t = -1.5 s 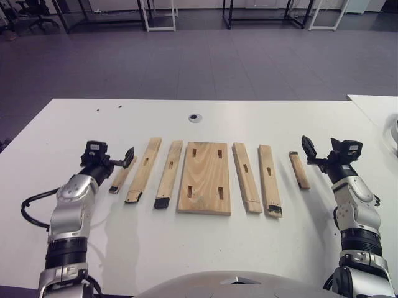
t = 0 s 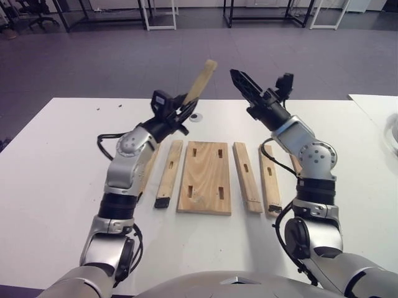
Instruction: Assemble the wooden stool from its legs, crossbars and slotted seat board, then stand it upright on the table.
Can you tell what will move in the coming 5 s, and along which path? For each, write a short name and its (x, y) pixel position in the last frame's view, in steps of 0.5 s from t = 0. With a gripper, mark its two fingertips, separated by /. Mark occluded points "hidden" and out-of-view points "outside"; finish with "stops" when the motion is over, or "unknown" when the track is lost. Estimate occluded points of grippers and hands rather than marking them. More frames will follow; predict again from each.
short wooden crossbar: (197, 88) (221, 111) (246, 135) (265, 155) (264, 155) (262, 154) (257, 140) (251, 126) (243, 122) (225, 128) (185, 145)
plain slotted wooden leg: (247, 177) (247, 177) (247, 177) (247, 177) (254, 176) (255, 173) (244, 159) (233, 144) (223, 137) (204, 139) (163, 156)
slotted wooden leg with black patch: (270, 181) (270, 181) (270, 181) (270, 181) (279, 181) (284, 181) (285, 180) stops
left gripper: (188, 94)/(198, 98) (185, 102)/(198, 108) (182, 109)/(198, 118) (181, 117)/(200, 126) (178, 120)/(197, 129) (180, 121)/(197, 129) (188, 119)/(202, 122) (197, 117)/(207, 116) (197, 114)/(205, 111) (182, 115)/(190, 111) (140, 134)/(150, 130)
right gripper: (230, 70)/(240, 71) (244, 93)/(254, 95) (259, 116)/(268, 119) (269, 136)/(278, 139) (262, 141)/(272, 141) (253, 158)/(266, 155) (245, 156)/(258, 150) (237, 155)/(250, 145) (228, 155)/(242, 142) (226, 161)/(239, 147) (241, 184)/(251, 171)

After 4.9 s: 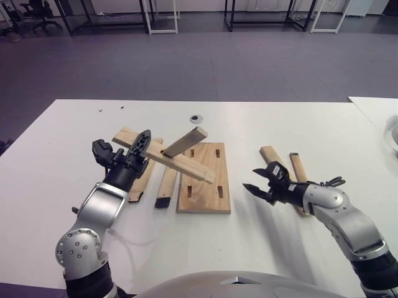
slotted wooden seat board: (204, 177) (201, 178) (198, 179) (195, 180) (201, 179) (206, 178) stops
short wooden crossbar: (185, 143) (187, 153) (188, 163) (190, 173) (200, 173) (209, 174) (213, 174) stops
slotted wooden leg with black tip: (169, 174) (167, 174) (166, 174) (164, 174) (164, 173) (163, 173) (165, 155) (170, 127) (213, 77) (218, 84) (274, 173)
plain slotted wooden leg: (164, 156) (161, 158) (159, 160) (156, 163) (165, 164) (173, 166) (177, 166) stops
left gripper: (141, 133)/(149, 130) (140, 136)/(154, 133) (140, 139)/(158, 136) (140, 142)/(162, 140) (136, 145)/(162, 146) (133, 149)/(161, 153) (139, 146)/(165, 149) (153, 138)/(172, 140) (186, 96)/(205, 106) (192, 97)/(206, 110) (144, 113)/(171, 125)
right gripper: (243, 184)/(252, 170) (234, 186)/(245, 173) (226, 188)/(237, 176) (218, 191)/(229, 179) (239, 170)/(251, 160) (259, 150)/(274, 142) (263, 135)/(278, 128) (256, 122)/(270, 118) (226, 30)/(237, 31) (230, 43)/(241, 44) (295, 145)/(305, 148)

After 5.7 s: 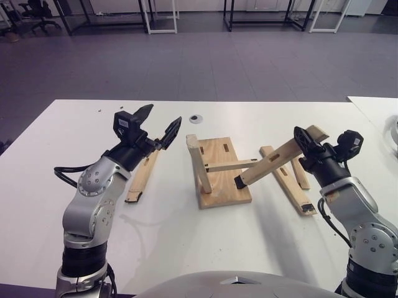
slotted wooden seat board: (219, 173) (214, 171) (214, 171) (214, 171) (212, 170) (211, 171) (212, 184) (214, 191) (216, 187) (217, 183) (219, 179)
short wooden crossbar: (231, 165) (228, 160) (230, 162) (228, 163) (225, 163) (218, 168) (204, 181) (191, 178) (187, 149) (201, 139) (215, 128)
slotted wooden leg with black tip: (282, 157) (263, 150) (259, 150) (257, 151) (256, 150) (252, 157) (236, 186) (214, 180) (197, 127) (217, 124) (238, 121)
plain slotted wooden leg: (199, 163) (196, 163) (198, 164) (198, 164) (195, 164) (187, 166) (173, 167) (165, 167) (170, 161) (180, 143) (191, 126)
left gripper: (153, 104)/(181, 116) (161, 85)/(190, 96) (183, 90)/(215, 107) (177, 81)/(212, 95) (160, 25)/(205, 44) (177, 96)/(205, 115) (173, 148)/(189, 174) (167, 170)/(175, 197) (162, 142)/(174, 163) (167, 137)/(182, 156) (171, 131)/(190, 149)
right gripper: (295, 127)/(305, 129) (265, 120)/(276, 119) (247, 141)/(265, 138) (236, 142)/(256, 135) (256, 89)/(272, 80) (247, 115)/(259, 109) (243, 141)/(254, 131) (246, 161)/(256, 146) (264, 165)/(271, 149) (276, 167)/(286, 157) (289, 168)/(301, 165)

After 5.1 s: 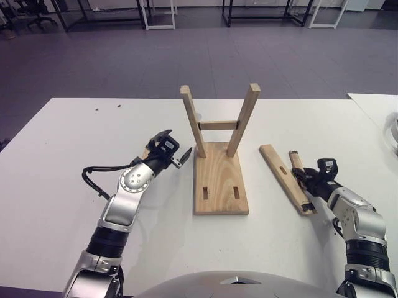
short wooden crossbar: (298, 169) (250, 106) (208, 77) (158, 109) (129, 134) (129, 147) (121, 153) (110, 155) (108, 155) (116, 126) (124, 77)
slotted wooden leg with black-edged tip: (144, 169) hidden hidden hidden (144, 169) (143, 170) (138, 174) (124, 175) (117, 175) (132, 142) (155, 89)
left gripper: (172, 130)/(192, 147) (203, 66)/(217, 69) (211, 40)/(222, 34) (152, 87)/(160, 84) (117, 121)/(125, 120) (117, 134)/(126, 133) (109, 140)/(119, 139) (100, 143)/(110, 142) (99, 145)/(116, 146) (113, 128)/(135, 133) (133, 100)/(153, 107)
right gripper: (292, 169)/(305, 168) (246, 115)/(259, 106) (220, 89)/(234, 76) (243, 116)/(258, 106) (256, 136)/(271, 128) (254, 145)/(269, 137) (251, 145)/(265, 137) (248, 146)/(262, 138) (244, 148)/(258, 138) (235, 117)/(248, 110) (223, 65)/(235, 62)

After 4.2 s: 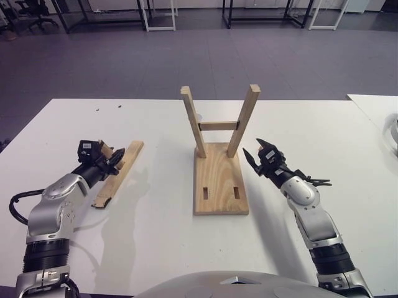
slotted wooden seat board: (219, 178) (219, 178) (219, 178) (219, 178) (219, 178) (219, 178) (222, 177) (225, 176) (229, 175) (230, 172) (231, 170)
short wooden crossbar: (111, 155) (119, 106) (127, 58) (161, 53) (227, 115) (258, 157) (258, 162) (254, 161) (250, 159) (247, 159) (245, 159)
slotted wooden leg with black-edged tip: (118, 174) (141, 121) (165, 68) (198, 60) (253, 123) (282, 164) (285, 165) (283, 158) (281, 150) (280, 148) (278, 147)
slotted wooden leg with black tip: (244, 120) (244, 120) (244, 120) (244, 120) (244, 120) (244, 120) (243, 118) (242, 117) (241, 115) (241, 113) (241, 111)
left gripper: (102, 145)/(124, 148) (121, 117)/(143, 122) (140, 88)/(161, 96) (168, 85)/(186, 96) (194, 128)/(207, 148) (180, 144)/(201, 170) (174, 141)/(200, 166) (173, 135)/(201, 159) (172, 130)/(202, 151) (171, 125)/(202, 145) (169, 121)/(201, 140)
right gripper: (243, 148)/(256, 138) (230, 96)/(243, 91) (218, 44)/(230, 43) (216, 13)/(229, 14) (271, 91)/(282, 93) (300, 138)/(310, 141) (297, 139)/(307, 140) (289, 131)/(300, 131) (280, 124)/(292, 123) (291, 95)/(305, 95) (305, 61)/(322, 62)

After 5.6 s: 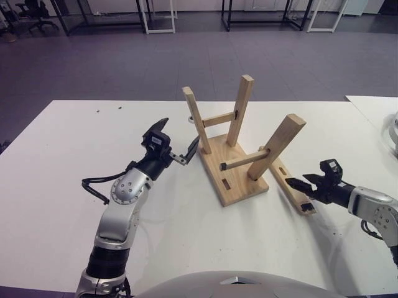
slotted wooden seat board: (231, 169) (231, 169) (231, 169) (231, 169) (231, 169) (226, 171) (218, 174) (209, 176) (213, 176) (217, 174) (224, 178)
short wooden crossbar: (220, 119) (220, 119) (220, 119) (220, 119) (220, 119) (219, 120) (216, 122) (213, 124) (219, 124) (225, 123) (226, 125)
short wooden crossbar: (245, 160) (245, 160) (245, 160) (245, 160) (245, 160) (236, 162) (220, 166) (205, 169) (209, 168) (215, 167) (230, 174)
slotted wooden leg with black-edged tip: (277, 147) (277, 147) (277, 147) (277, 147) (277, 147) (269, 152) (255, 159) (240, 167) (244, 167) (249, 167) (269, 167)
slotted wooden leg with black tip: (241, 110) (241, 110) (241, 110) (241, 110) (241, 110) (240, 113) (239, 117) (237, 121) (244, 122) (250, 121) (251, 121)
slotted wooden leg with black patch: (287, 180) (289, 174) (235, 38) (217, 12) (187, 32) (169, 70) (166, 111) (163, 151) (175, 157) (182, 155) (196, 165)
left gripper: (169, 118)/(200, 135) (171, 119)/(201, 137) (154, 20)/(174, 23) (151, 0)/(166, 0) (142, 0)/(154, 0) (137, 29)/(150, 29) (139, 78)/(155, 77) (141, 127)/(161, 125) (160, 136)/(179, 134) (176, 142)/(199, 143) (188, 124)/(204, 133)
right gripper: (285, 179)/(302, 175) (287, 183)/(301, 178) (250, 69)/(268, 41) (236, 47)/(254, 14) (263, 29)/(283, 6) (277, 44)/(295, 29) (265, 88)/(279, 77) (253, 133)/(264, 125) (245, 139)/(258, 131) (241, 135)/(256, 128) (264, 128)/(275, 119)

